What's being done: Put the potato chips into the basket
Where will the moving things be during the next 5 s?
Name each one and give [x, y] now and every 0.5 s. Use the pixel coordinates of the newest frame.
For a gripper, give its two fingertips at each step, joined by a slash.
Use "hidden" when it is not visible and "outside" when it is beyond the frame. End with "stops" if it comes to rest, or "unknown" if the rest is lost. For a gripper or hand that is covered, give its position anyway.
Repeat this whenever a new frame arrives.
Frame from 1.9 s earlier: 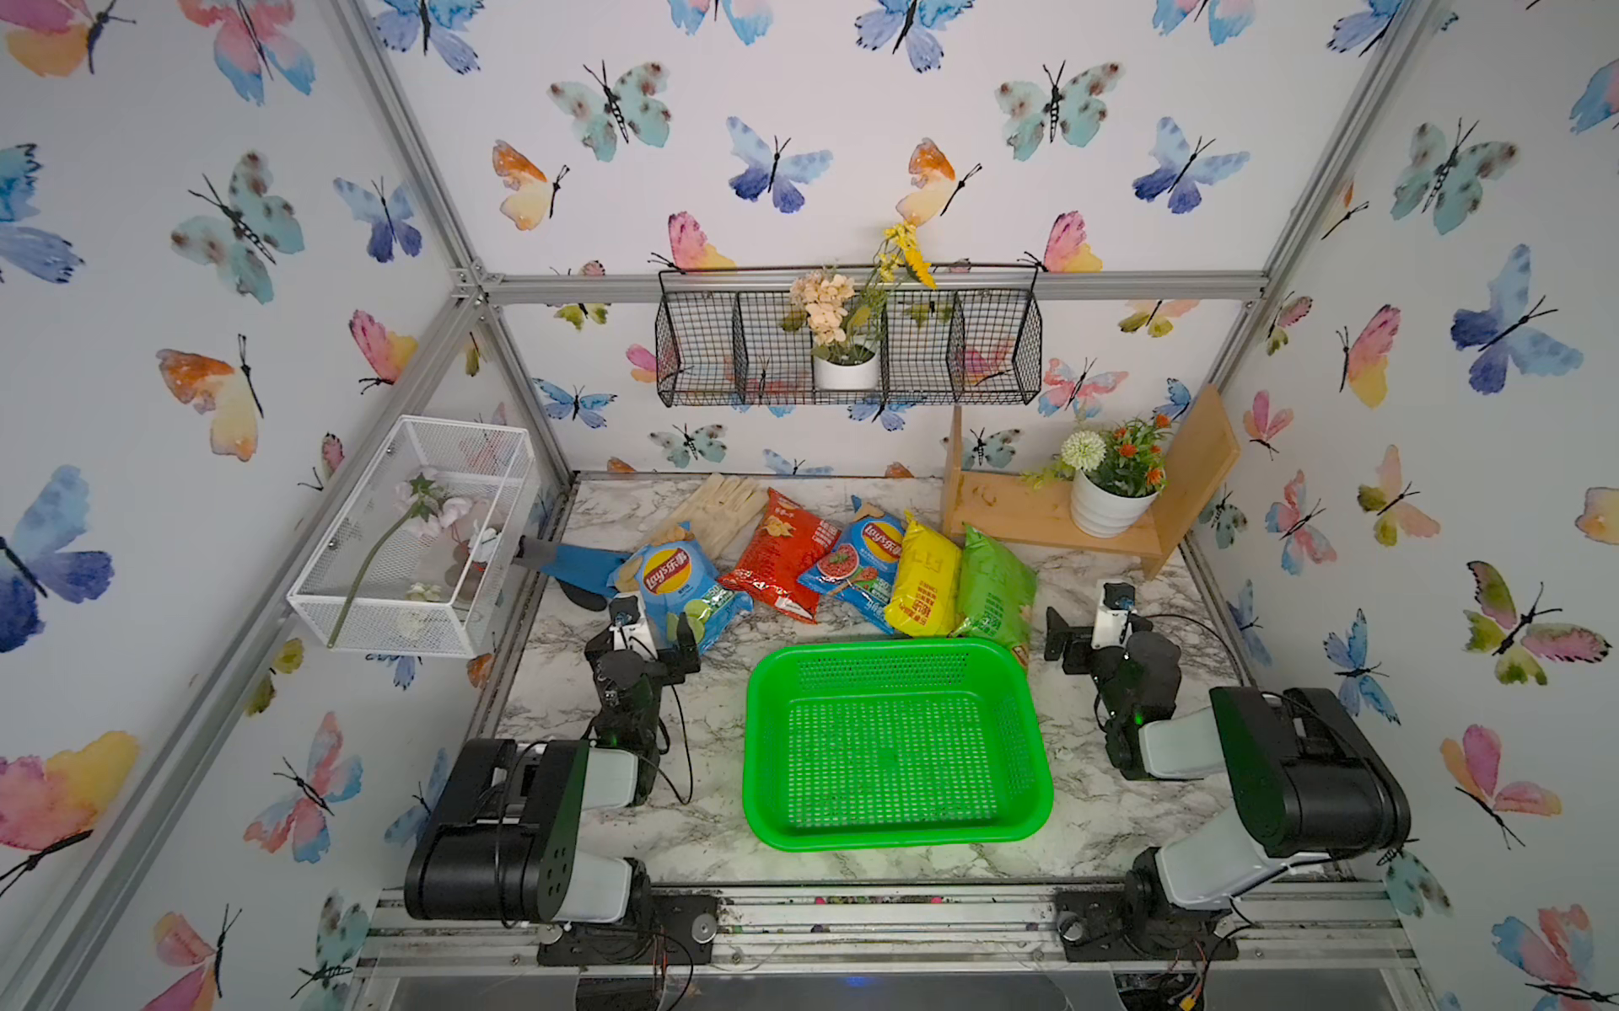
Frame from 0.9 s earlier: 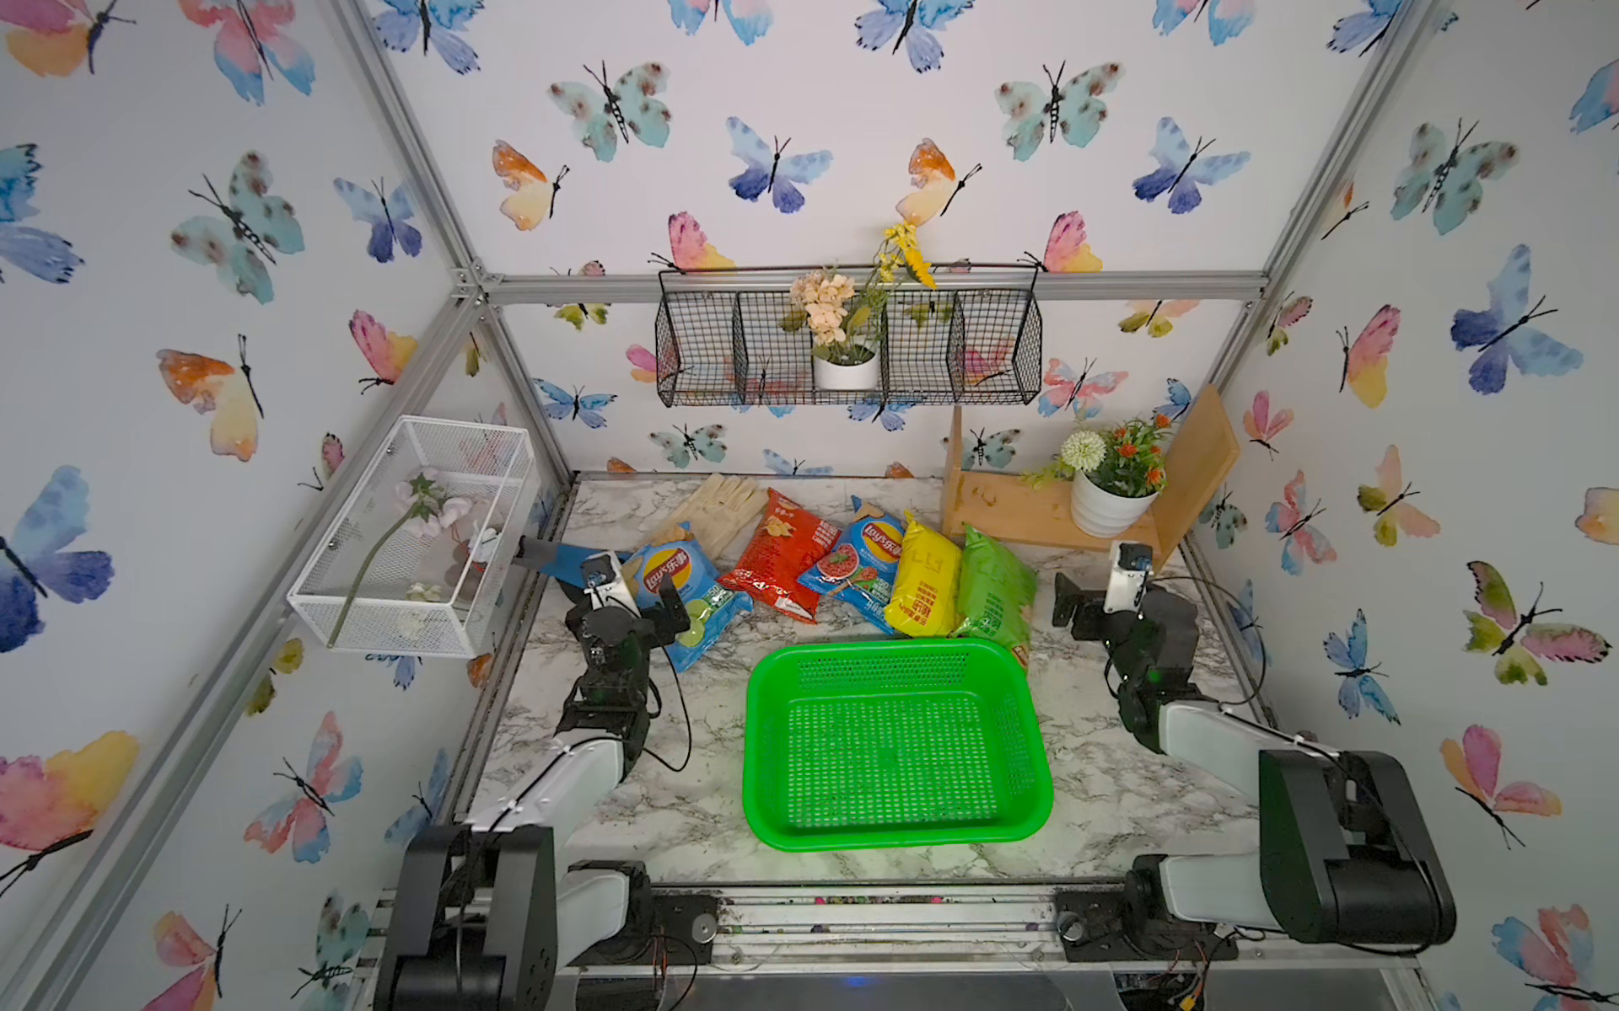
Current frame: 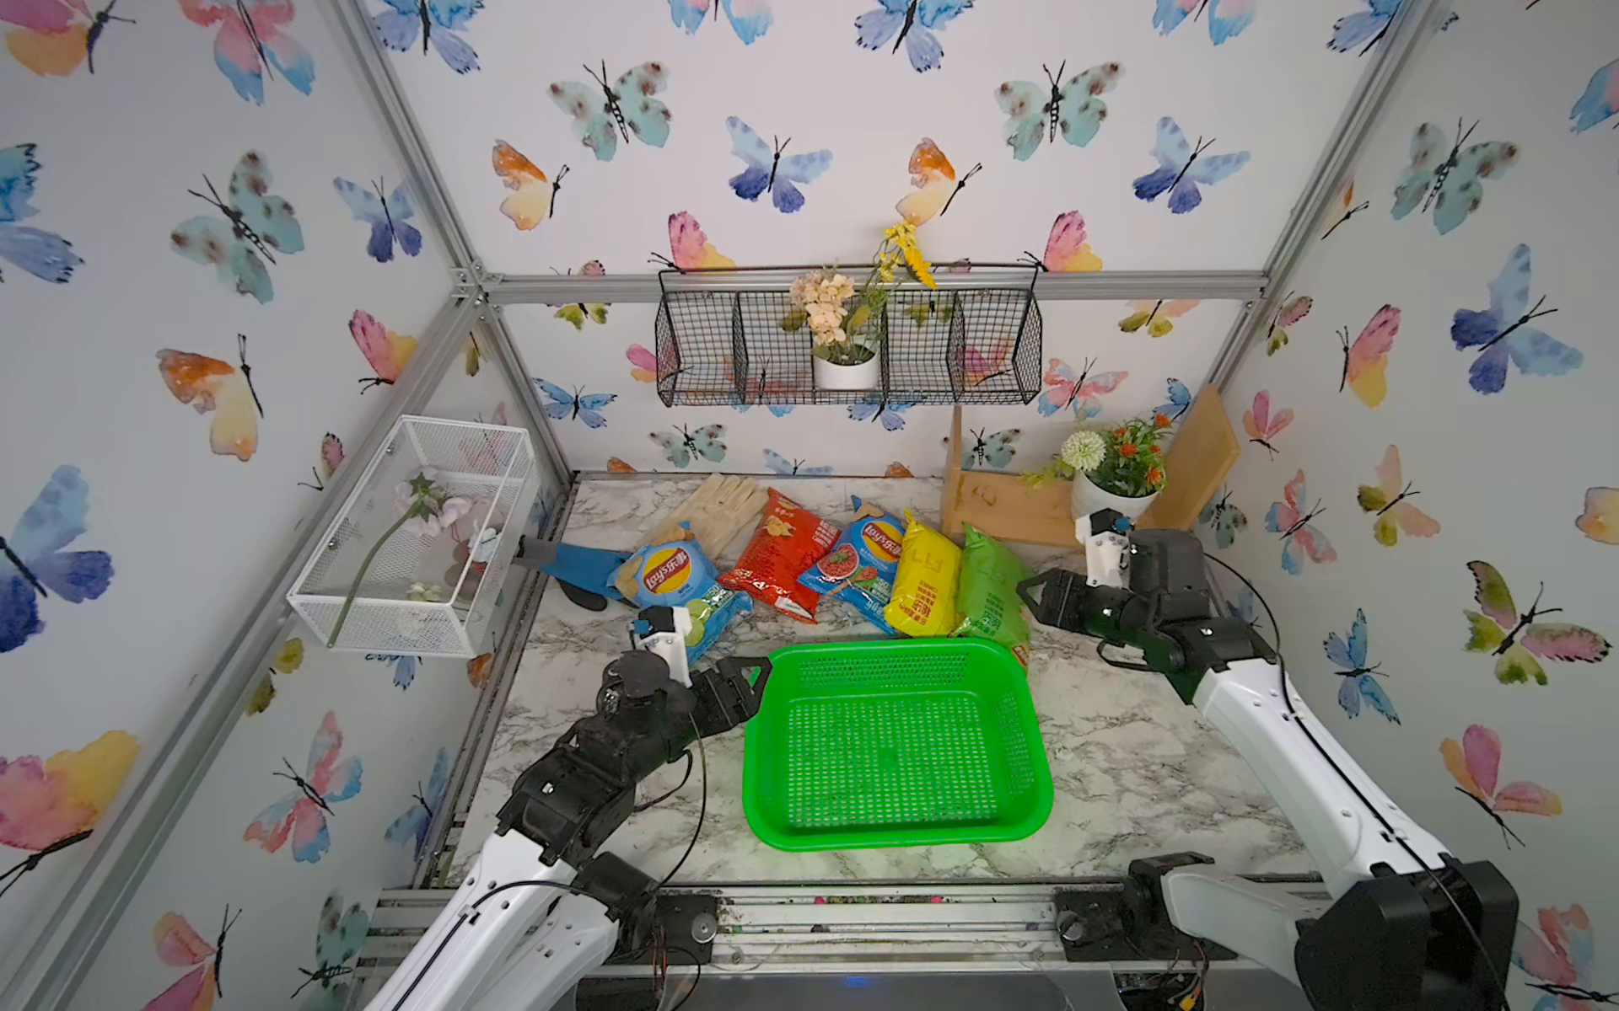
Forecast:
green chip bag: [994, 594] [994, 594] [994, 594] [993, 593] [991, 588] [987, 566] [982, 541] [950, 547] [901, 624] [906, 657] [907, 648]
robot's left gripper: [730, 678]/[769, 664] [780, 697]/[823, 691] [777, 699]/[820, 693] [773, 708]/[815, 700] [767, 712]/[809, 704] [767, 713]/[809, 704] [788, 673]/[831, 674] [813, 630]/[858, 650] [759, 579]/[823, 596] [771, 624]/[811, 604] [789, 638]/[820, 606]
robot's right gripper: [1019, 581]/[1044, 588] [950, 610]/[981, 610] [943, 619]/[980, 620] [938, 615]/[976, 620] [946, 611]/[974, 615] [961, 612]/[962, 612] [979, 548]/[980, 548] [965, 517]/[965, 517] [928, 632]/[929, 632] [942, 659]/[942, 658] [942, 657]/[943, 657]

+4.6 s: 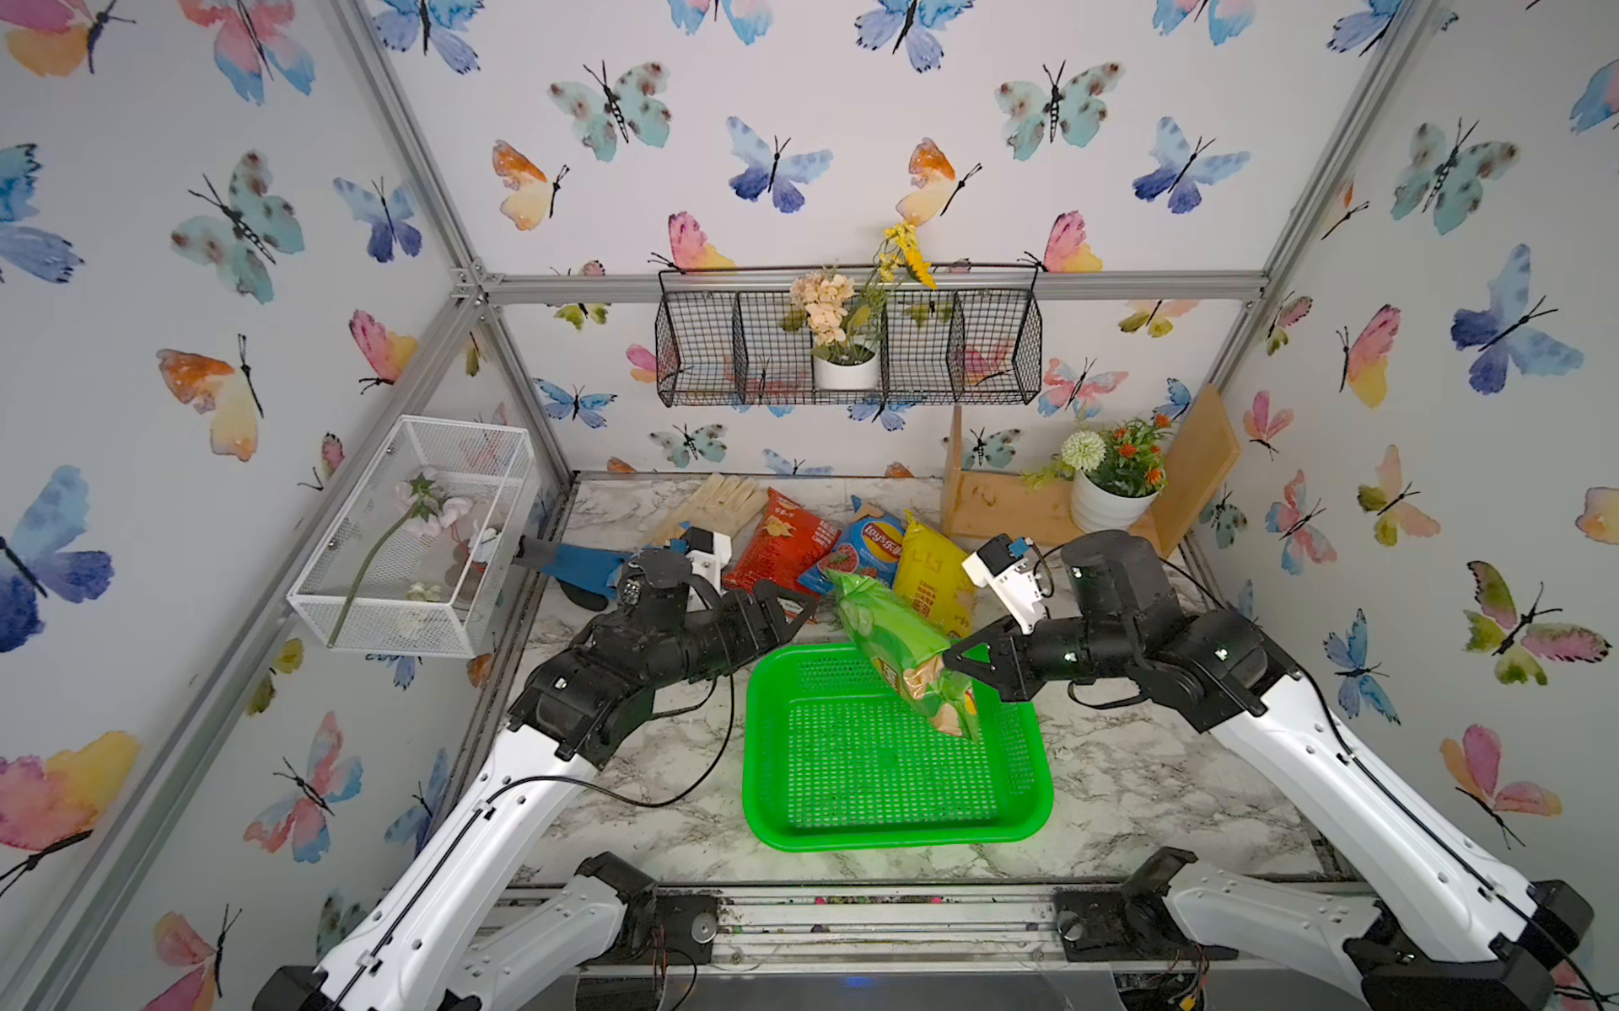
green chip bag: [906, 652] [907, 647] [909, 648] [908, 653] [901, 655] [896, 655] [792, 655] [825, 743] [816, 739] [809, 748] [791, 751]
robot's left gripper: [776, 626]/[814, 603] [795, 635]/[825, 602] [816, 632]/[842, 596] [816, 620]/[840, 583] [824, 620]/[837, 596] [829, 611]/[830, 610] [804, 615]/[805, 614] [788, 687]/[789, 687] [781, 690]/[782, 690] [796, 727]/[798, 727] [730, 731]/[786, 726]
robot's right gripper: [943, 656]/[943, 656] [943, 658]/[943, 658] [940, 659]/[940, 658] [936, 665]/[937, 664] [931, 669]/[931, 669] [933, 673]/[935, 671] [929, 669]/[955, 640] [900, 697]/[920, 680] [876, 714]/[888, 705] [845, 772]/[849, 767] [833, 791]/[837, 787]

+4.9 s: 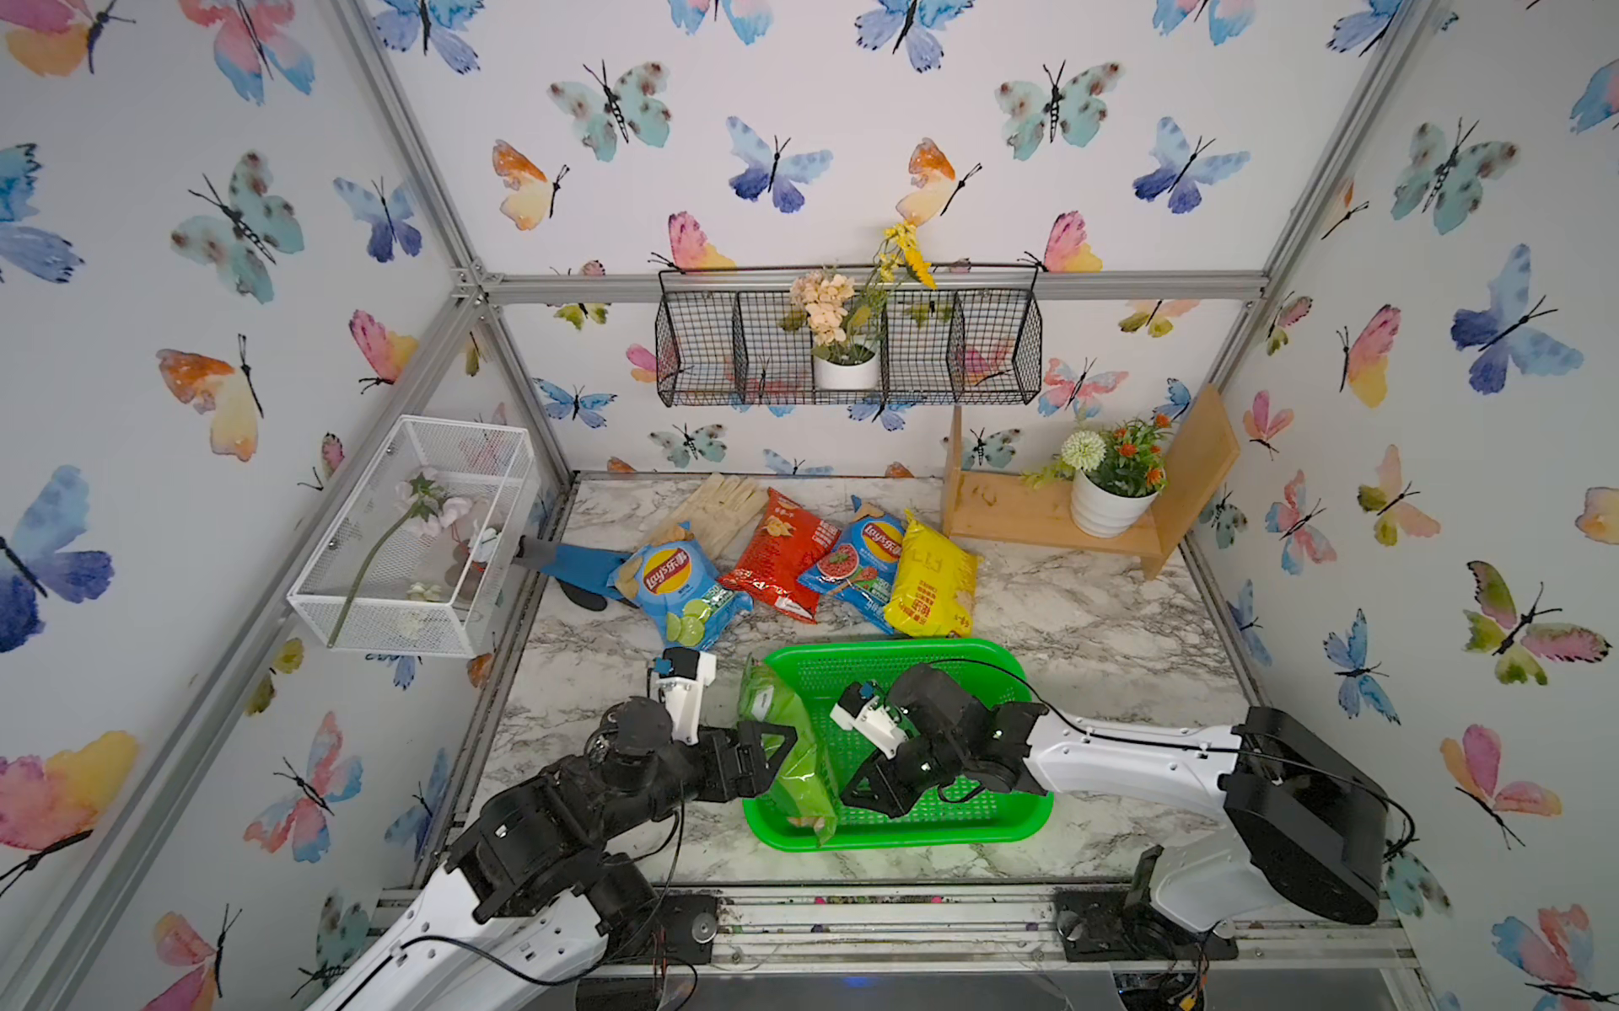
green chip bag: [792, 753] [787, 743] [784, 743] [782, 740] [785, 741] [787, 753] [785, 757] [787, 739] [790, 717] [795, 733] [790, 739]
robot's left gripper: [741, 737]/[797, 736] [719, 702]/[788, 683] [715, 663]/[787, 655] [762, 678]/[764, 678] [756, 669]/[757, 669] [777, 705]/[783, 705] [775, 701]/[787, 701] [777, 688]/[779, 688] [772, 684]/[773, 685] [782, 719]/[783, 719] [755, 726]/[780, 727]
robot's right gripper: [833, 793]/[837, 789] [830, 785]/[833, 781] [831, 780]/[835, 776] [837, 767]/[844, 759] [840, 776]/[848, 768] [814, 768]/[821, 763] [797, 743]/[804, 739] [792, 699]/[800, 694] [812, 664]/[829, 654] [854, 717]/[866, 711] [820, 753]/[829, 749]

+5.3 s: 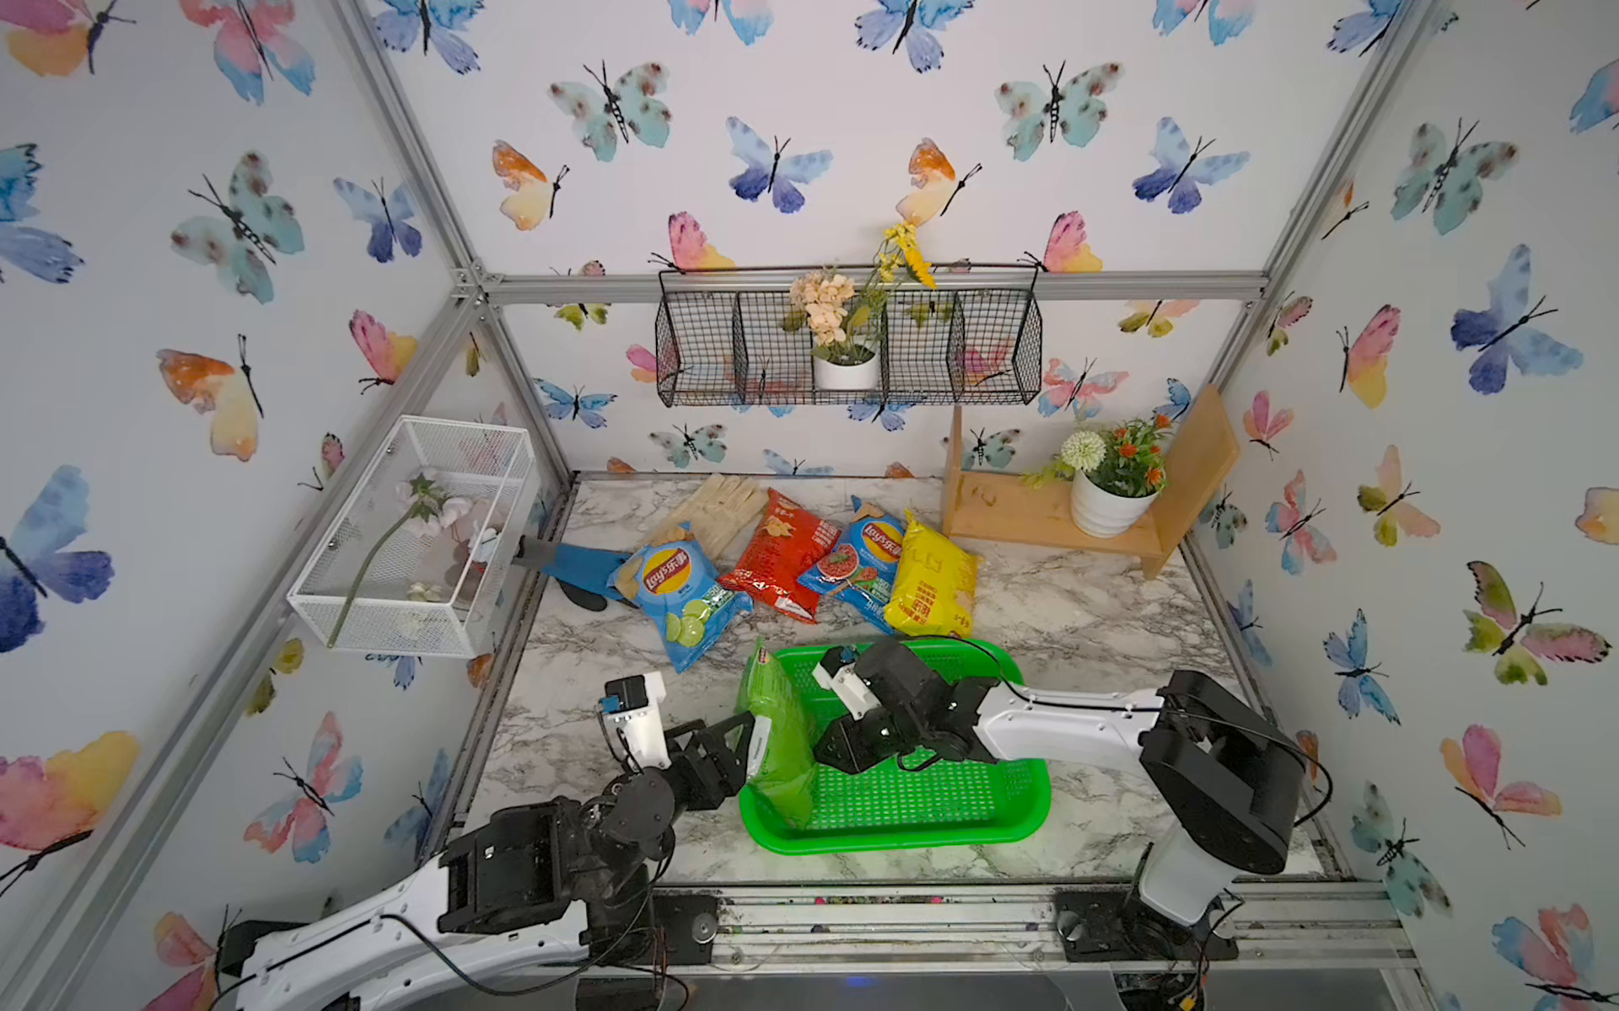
yellow chip bag: [934, 581] [934, 581] [934, 581] [934, 581] [934, 581] [934, 581] [934, 581] [934, 581] [933, 577] [921, 562] [906, 556]
robot's left gripper: [705, 725]/[751, 719] [680, 683]/[747, 677] [724, 608]/[808, 613] [755, 601]/[827, 601] [814, 589]/[876, 596] [877, 601]/[918, 604] [865, 602]/[894, 603] [875, 606]/[897, 606] [886, 616]/[888, 616] [899, 580]/[900, 580] [910, 526]/[911, 526]
robot's right gripper: [804, 749]/[813, 744] [825, 708]/[854, 690] [883, 602]/[935, 589] [871, 584]/[916, 578] [921, 575]/[974, 573] [1003, 594]/[1062, 594] [1011, 612]/[1068, 611] [1006, 620]/[1062, 618] [1007, 623]/[1063, 621] [1007, 629]/[1063, 625] [977, 622]/[1026, 608]

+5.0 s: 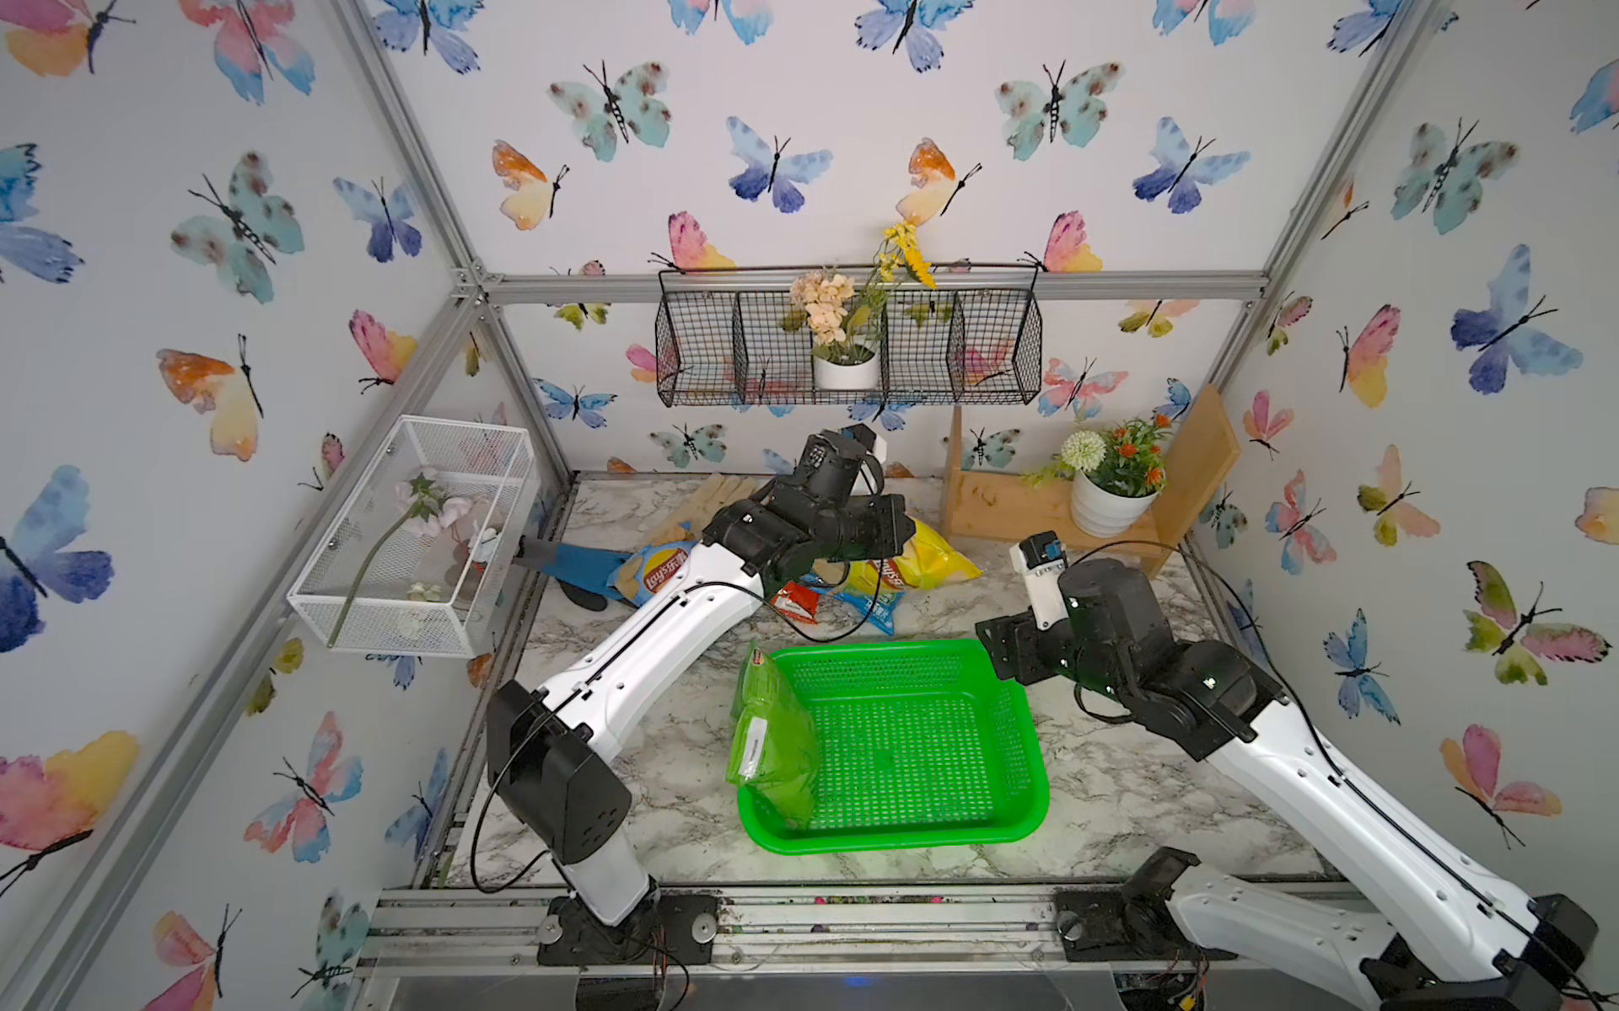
yellow chip bag: [906, 556] [903, 569] [890, 624] [922, 643] [954, 662] [977, 695] [1000, 728] stops
robot's left gripper: [910, 526]/[911, 526] [901, 543]/[902, 543] [913, 582]/[914, 582] [918, 589]/[919, 589] [883, 619]/[925, 611] [911, 711]/[948, 715] [934, 730]/[965, 734] [929, 725]/[964, 730] [870, 621]/[915, 622] [743, 575]/[790, 563] [802, 530]/[842, 509]
robot's right gripper: [977, 622]/[1026, 608] [965, 616]/[1015, 589] [956, 652]/[995, 616] [958, 655]/[969, 643] [989, 685]/[990, 685] [1025, 738]/[1027, 738] [1023, 738]/[1044, 738] [1034, 689]/[1075, 688] [1020, 644]/[1067, 638] [959, 602]/[1002, 594] [966, 601]/[1011, 590]

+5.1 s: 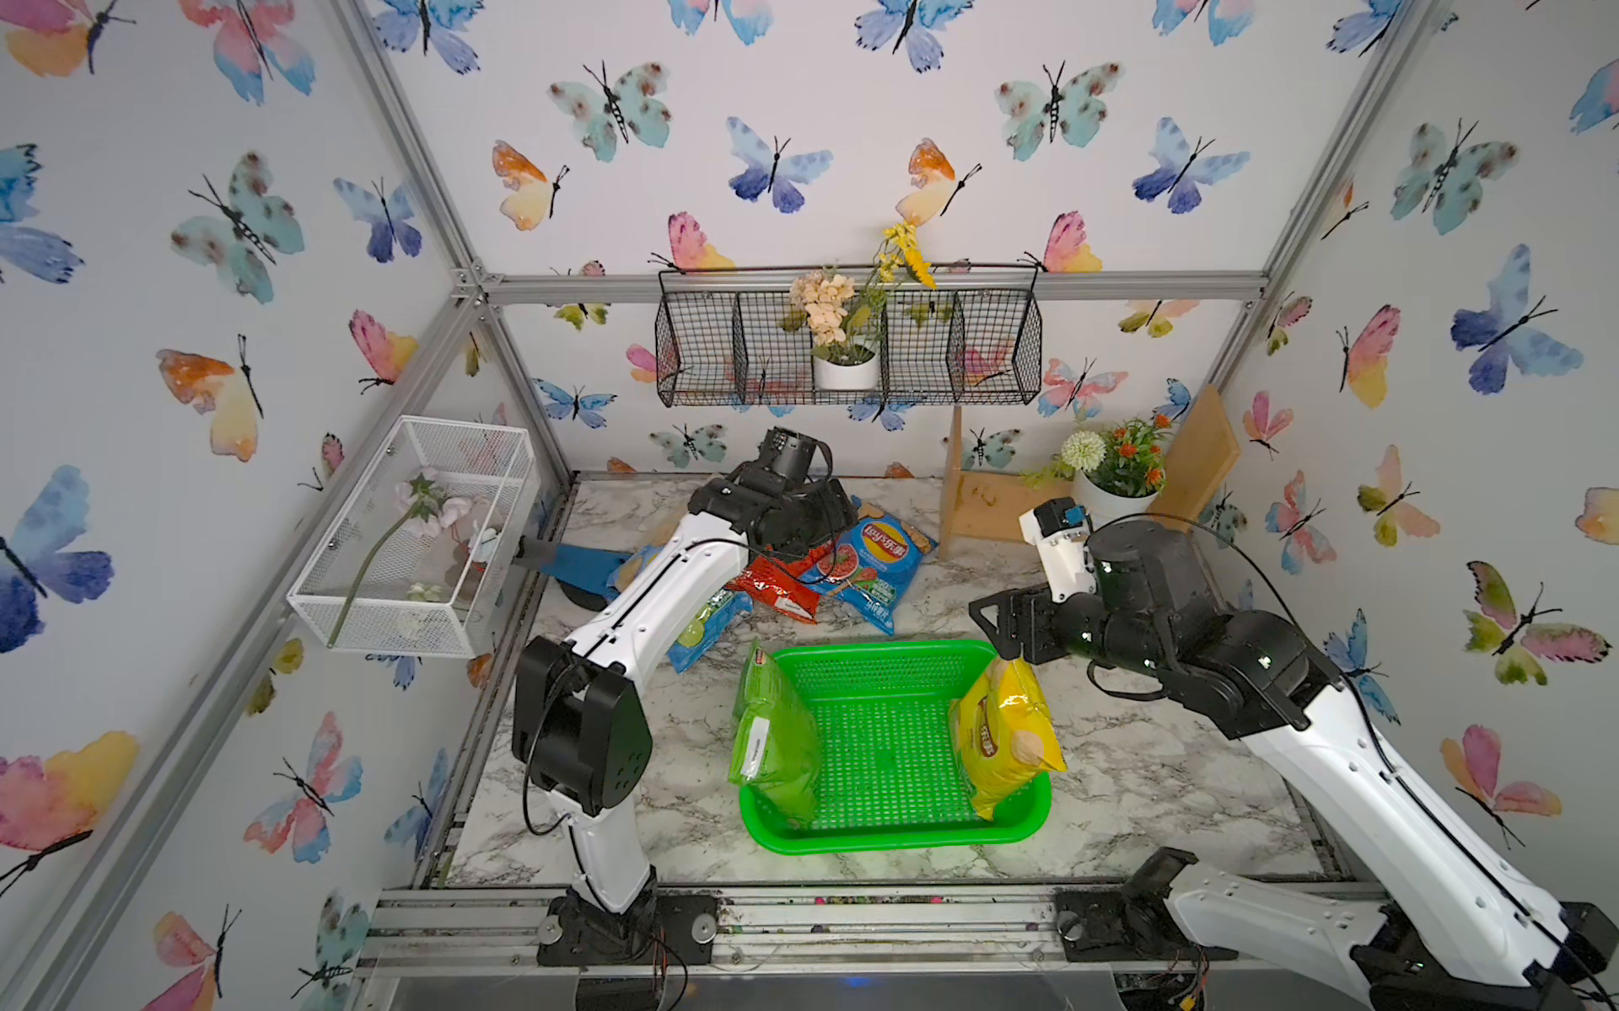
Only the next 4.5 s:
blue chip bag with red picture: [868, 564] [868, 564] [868, 564] [868, 563] [870, 561] [870, 554] [853, 533] [837, 546] [870, 561] [910, 612]
robot's left gripper: [816, 535]/[855, 512] [847, 571]/[873, 548] [832, 587]/[853, 565] [821, 605]/[836, 588] [823, 600]/[830, 592] [830, 572]/[830, 571] [848, 531]/[849, 530] [843, 498]/[844, 497] [877, 519]/[879, 519] [920, 566]/[921, 566]
robot's right gripper: [970, 605]/[1015, 595] [988, 629]/[1034, 616] [1000, 638]/[1045, 624] [998, 645]/[1043, 631] [998, 647]/[1043, 633] [1004, 652]/[1049, 638] [1000, 652]/[1045, 638] [988, 648]/[1033, 635] [973, 625]/[1010, 607] [953, 631]/[979, 615]

